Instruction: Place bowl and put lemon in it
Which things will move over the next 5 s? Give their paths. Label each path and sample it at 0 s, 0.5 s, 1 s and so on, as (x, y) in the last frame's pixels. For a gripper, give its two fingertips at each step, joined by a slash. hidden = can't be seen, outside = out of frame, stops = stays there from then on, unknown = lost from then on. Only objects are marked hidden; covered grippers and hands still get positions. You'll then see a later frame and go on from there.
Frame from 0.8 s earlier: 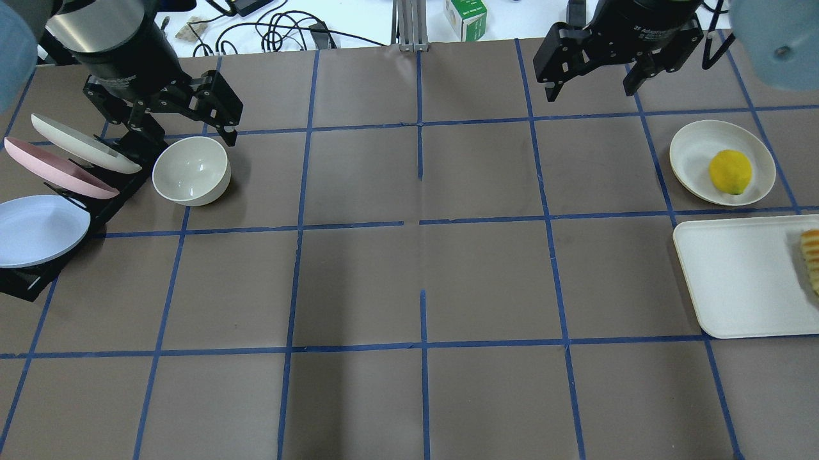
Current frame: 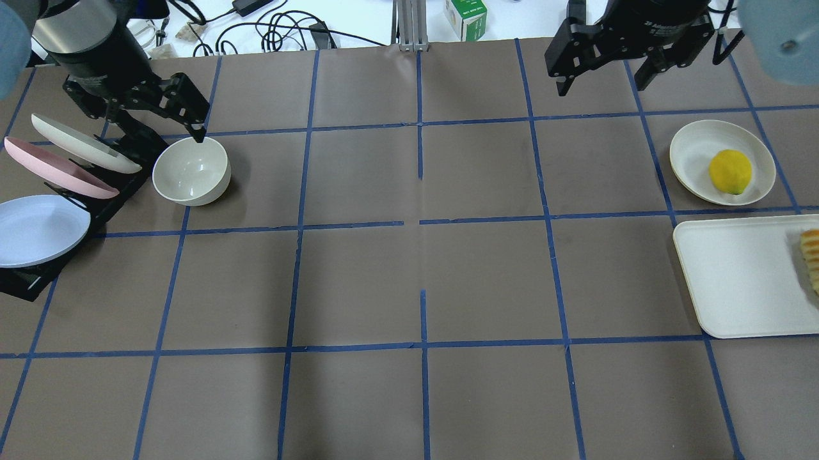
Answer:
white bowl: (191, 171) (191, 171) (191, 171) (191, 171) (191, 171) (200, 173) (230, 160) (304, 152) (390, 175) (417, 196) (416, 199)
yellow lemon: (731, 171) (731, 171) (731, 171) (731, 171) (731, 171) (731, 171) (738, 165) (767, 144) hidden hidden (708, 73)
robot's left gripper: (136, 135)/(194, 138) (136, 141)/(182, 143) (136, 166)/(179, 165) (146, 178)/(188, 177) (154, 179)/(191, 178) (173, 180)/(175, 180) (180, 169)/(180, 169) (271, 157)/(271, 157) (372, 189)/(372, 189) (381, 206)/(381, 206) (367, 202)/(392, 197)
robot's right gripper: (571, 89)/(642, 85) (746, 84)/(814, 76) (817, 112)/outside (762, 132)/(810, 127) (723, 164)/(763, 161) (710, 179)/(748, 177) (714, 180)/(741, 178) (742, 153)/(771, 150) (816, 109)/outside outside (666, 80)/(710, 80)

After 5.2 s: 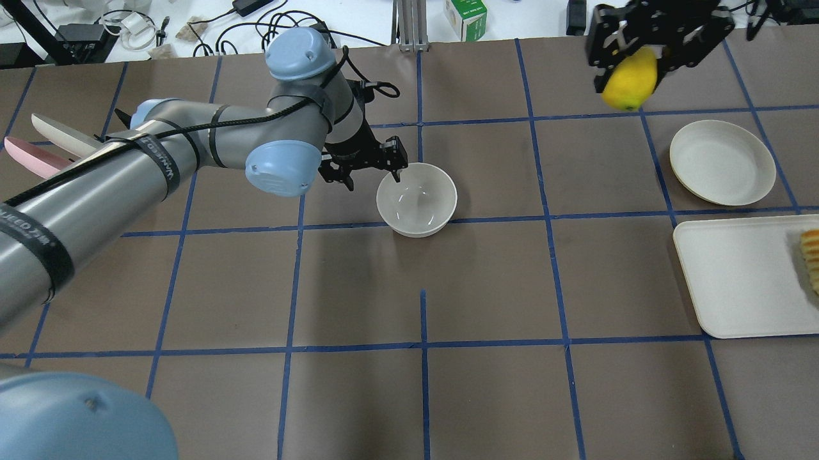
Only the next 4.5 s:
yellow lemon: (630, 79) (492, 105) (460, 133) (439, 162) (419, 191) (420, 202) stops
robot's left gripper: (354, 186)/(392, 179) (245, 135)/(297, 132) (157, 125)/(222, 125) (163, 135)/(228, 136) (167, 136)/(231, 135) (166, 134)/(231, 133) (163, 131)/(228, 131) (161, 132)/(228, 132) (166, 134)/(232, 132) (167, 136)/(233, 133)
robot's right gripper: (593, 91)/(637, 92) (466, 112)/(510, 116) (399, 134)/(438, 138) (394, 163)/(428, 165) (399, 195)/(428, 194) (403, 210)/(432, 209) (398, 209)/(438, 208) (397, 178)/(448, 177) (404, 140)/(469, 138) (434, 119)/(504, 115)

